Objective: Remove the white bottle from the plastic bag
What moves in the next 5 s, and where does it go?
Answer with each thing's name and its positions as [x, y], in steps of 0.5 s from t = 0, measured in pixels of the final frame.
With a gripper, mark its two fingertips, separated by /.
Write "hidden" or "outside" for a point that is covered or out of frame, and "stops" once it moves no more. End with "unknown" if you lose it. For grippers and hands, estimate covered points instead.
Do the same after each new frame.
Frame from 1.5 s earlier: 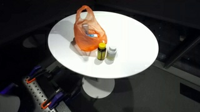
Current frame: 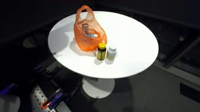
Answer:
white bottle with blue logo: [87, 34] [87, 34] [87, 34] [87, 34] [87, 34] [87, 34] [87, 34] [86, 34] [86, 34] [88, 30] [91, 22]
gripper: [80, 1]/outside [91, 16]/[85, 13] [94, 19]/[87, 15] [94, 22]/[87, 18] [96, 29]/[90, 24] [93, 29]/[87, 25] [93, 27]/[87, 23] [90, 28]/[85, 24] [88, 30]/[85, 27] [89, 25]/[87, 23] [93, 17]/[91, 15]

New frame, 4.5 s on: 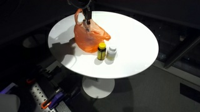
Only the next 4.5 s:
white bottle with blue logo: [88, 29] [91, 22] [104, 20] [113, 25] [115, 35] [115, 41] stops
gripper: [89, 24]/[87, 22] [93, 17]/[92, 15] [106, 15]/[105, 13] [118, 20]/[117, 18] [119, 32]/[118, 29] [118, 37]/[118, 34] [119, 35]/[118, 31] [113, 22]/[109, 16] [97, 11]/[91, 9] [88, 0]/[80, 1]

